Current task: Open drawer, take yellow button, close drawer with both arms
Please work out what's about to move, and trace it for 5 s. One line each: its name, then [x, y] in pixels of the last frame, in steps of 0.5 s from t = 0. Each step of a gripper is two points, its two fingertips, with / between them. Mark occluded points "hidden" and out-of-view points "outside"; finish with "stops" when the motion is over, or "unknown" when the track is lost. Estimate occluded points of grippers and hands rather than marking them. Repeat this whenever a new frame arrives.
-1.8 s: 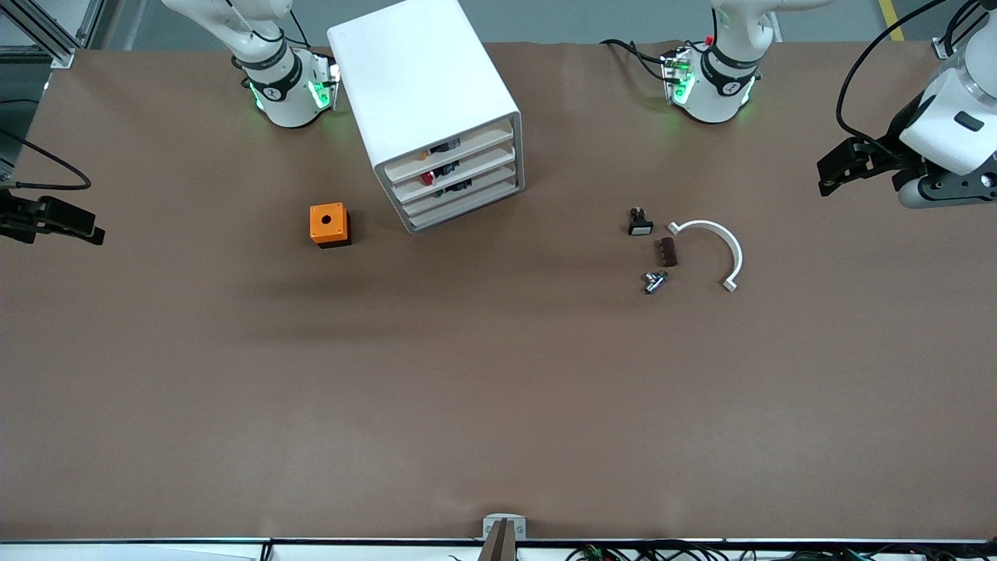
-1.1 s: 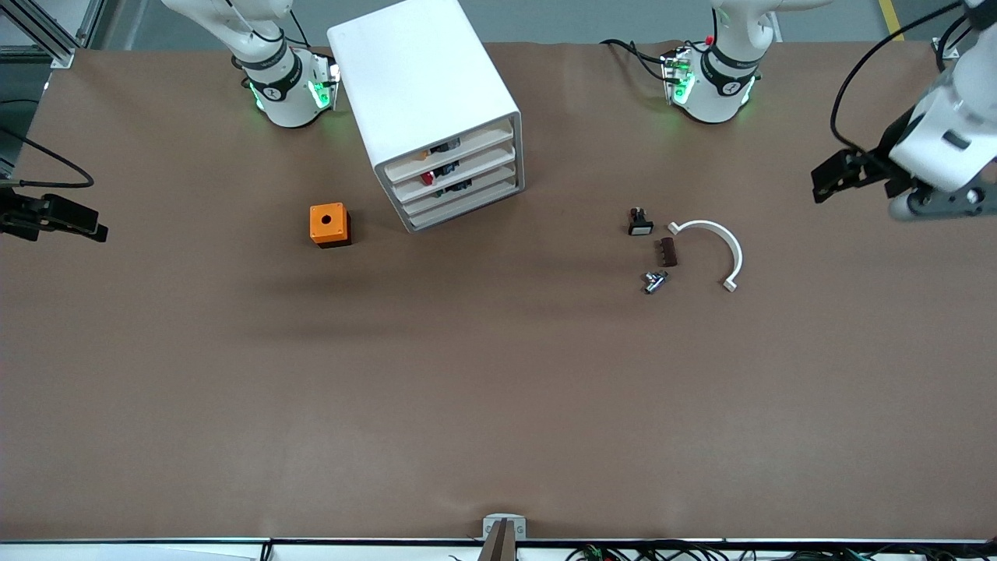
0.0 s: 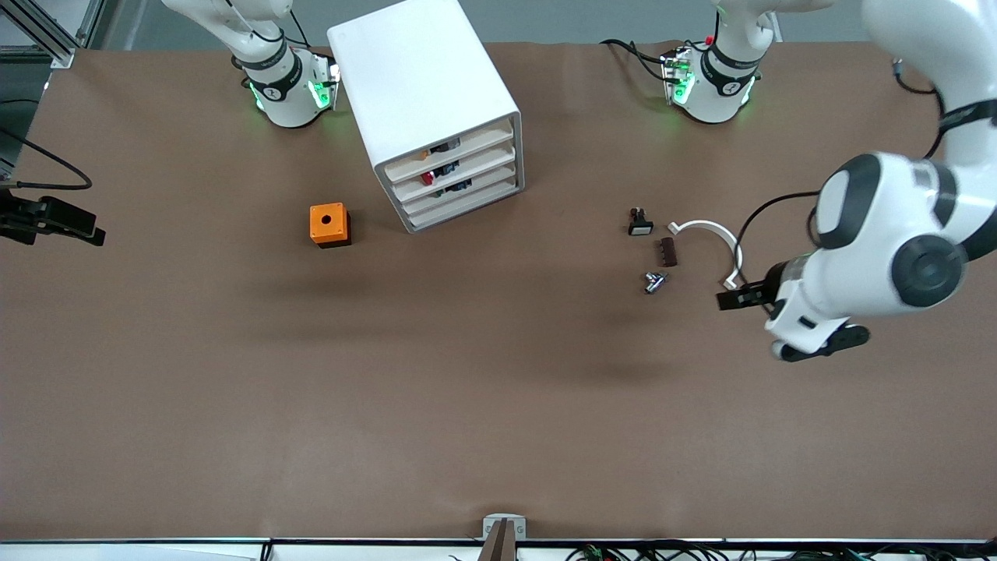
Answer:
robot's left gripper: [722, 299]/[771, 286] [635, 306]/[672, 278] [582, 291]/[601, 251] [550, 267]/[556, 225] [535, 225]/[541, 188] [507, 197]/[505, 164] [488, 176]/[486, 150] [476, 156]/[472, 136] [473, 148]/[471, 139] [477, 160]/[476, 154] [493, 188]/[492, 182]
robot's right gripper: [36, 238]/[100, 239] [35, 242]/[100, 243] [37, 253]/[100, 257] [41, 253]/[104, 257] [50, 246]/[113, 249] [48, 244]/[112, 247] [50, 244]/[114, 246] [52, 243]/[115, 246] [53, 243]/[115, 246] [60, 239]/[122, 242] [121, 219]/[174, 239]

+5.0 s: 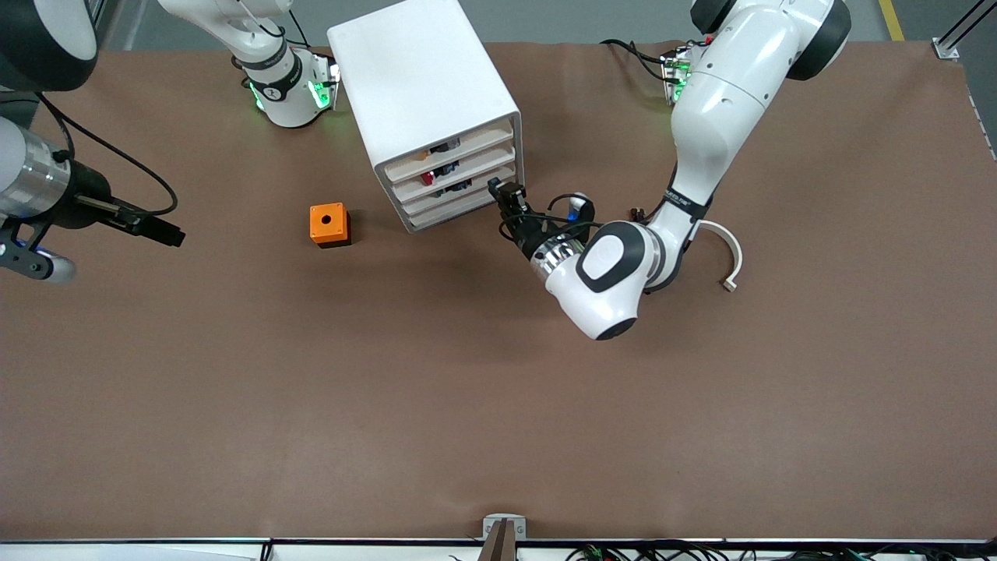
white plastic drawer: [427, 95] [427, 95] [427, 95] [427, 95] [439, 122] [456, 164] stops
yellow push button: [438, 150] [438, 150] [438, 150] [438, 150] [449, 169] [466, 198] stops
robot's left gripper: [491, 186]/[490, 180] [475, 163]/[474, 155] [470, 153]/[468, 144] [466, 145]/[465, 140] [477, 164]/[476, 160] [493, 205]/[492, 200] [515, 240]/[512, 216] [590, 289]/[588, 253] [634, 302]/[636, 261] [623, 315]/[635, 270] [599, 317]/[617, 273]
robot's right gripper: [125, 218]/[178, 239] [125, 215]/[177, 238] [129, 212]/[180, 236] [173, 199]/[218, 231] [217, 188]/[254, 228] [304, 190]/[336, 232] [365, 187]/[396, 228] [427, 172]/[456, 210] [449, 173]/[475, 210] [462, 174]/[485, 209] [468, 188]/[479, 204]

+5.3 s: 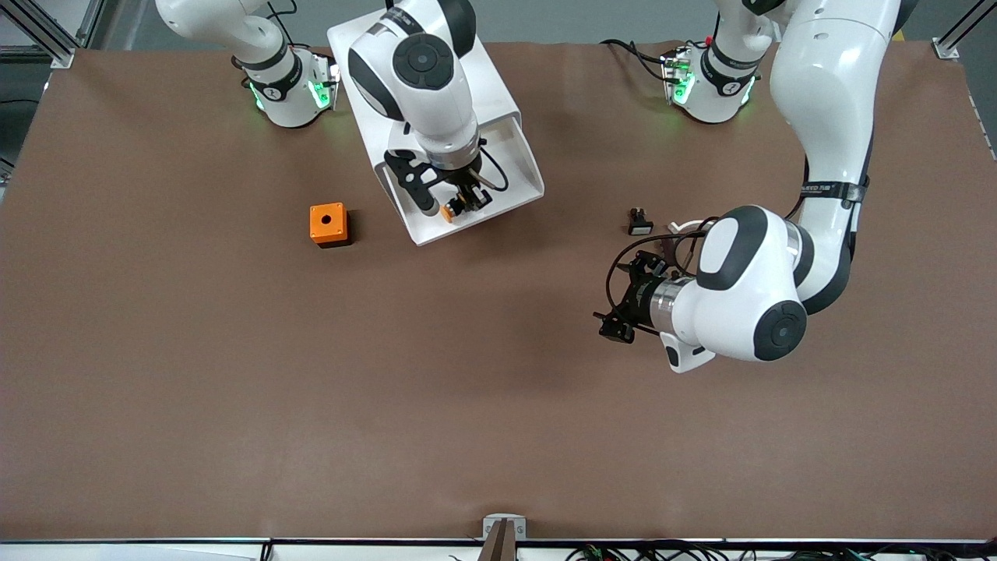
white plastic drawer: [456, 167] [456, 167] [456, 167] [456, 167] [456, 167] [456, 167] [453, 160] [440, 129] [428, 98] stops
yellow push button: [460, 206] [418, 227] [326, 267] [240, 300] [212, 331] [194, 356] [219, 359] [225, 356] stops
robot's left gripper: [597, 313]/[619, 269] [616, 318]/[643, 276] [647, 323]/[677, 282] [617, 328]/[658, 298] [544, 290]/[588, 271] [501, 267]/[545, 253] [471, 233]/[515, 221] [452, 200]/[495, 188] [442, 176]/[484, 164] [441, 169]/[482, 155] [485, 225]/[525, 200]
robot's right gripper: [465, 193]/[475, 206] [428, 212]/[440, 224] [336, 249]/[351, 259] [242, 277]/[259, 284] [174, 315]/[190, 317] [191, 341]/[207, 342] [217, 345]/[231, 345] [200, 348]/[237, 349] [163, 342]/[209, 340] [112, 307]/[165, 307] [76, 250]/[136, 253]

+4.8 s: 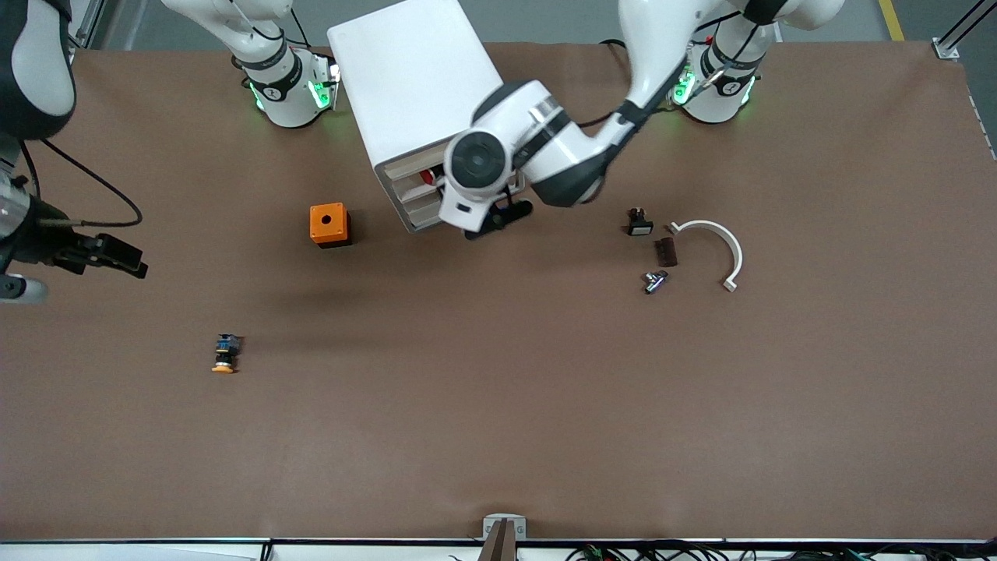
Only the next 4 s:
robot's left gripper: [454, 188]/[494, 169] [551, 272]/[589, 240] [617, 304]/[654, 267] [664, 317]/[705, 282] [731, 295]/[781, 264] [818, 239]/[881, 216] [832, 192]/[900, 176] [817, 166]/[883, 159] [814, 166]/[880, 160]
robot's right gripper: [86, 270]/[142, 274] [71, 230]/[133, 233] [77, 231]/[138, 234] stops

